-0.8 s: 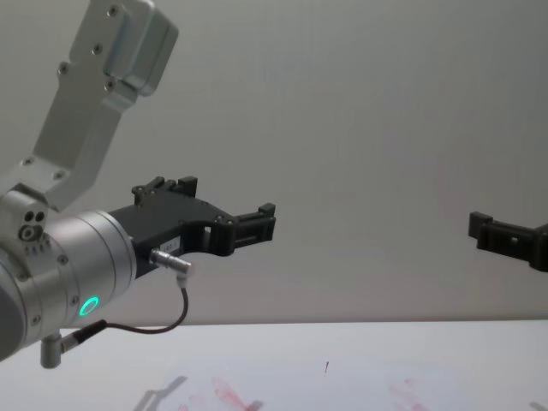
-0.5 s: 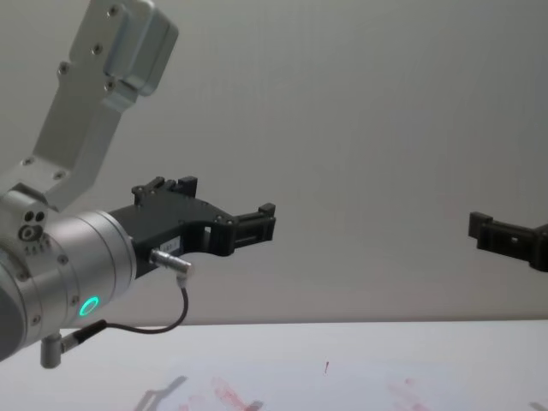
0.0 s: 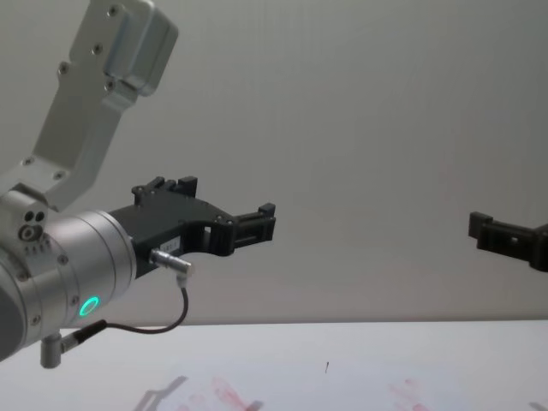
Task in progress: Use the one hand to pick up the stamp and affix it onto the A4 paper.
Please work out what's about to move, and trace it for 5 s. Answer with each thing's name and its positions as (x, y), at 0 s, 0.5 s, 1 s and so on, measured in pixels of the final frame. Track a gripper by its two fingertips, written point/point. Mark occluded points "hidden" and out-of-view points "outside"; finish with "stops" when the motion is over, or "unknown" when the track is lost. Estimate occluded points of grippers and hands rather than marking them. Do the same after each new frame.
right gripper: (475, 224)/(546, 199) (504, 234)/(546, 210) outside outside outside outside outside outside outside outside outside

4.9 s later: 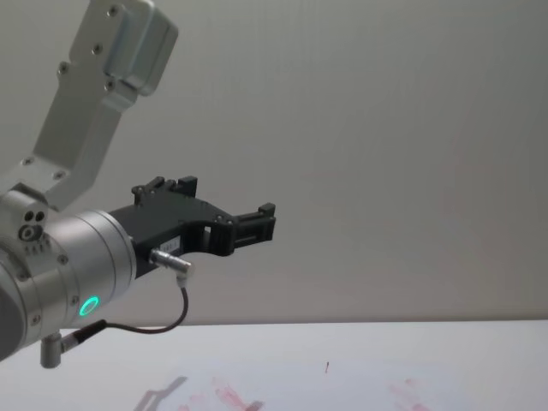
wooden stamp: hidden hidden hidden hidden (467, 364) (461, 409) (445, 409) (444, 409) (499, 308) hidden hidden
right gripper: outside outside outside outside (455, 372)/(479, 365) (448, 409)/(473, 409) outside (430, 409)/(456, 409) (486, 316)/(510, 306) outside outside

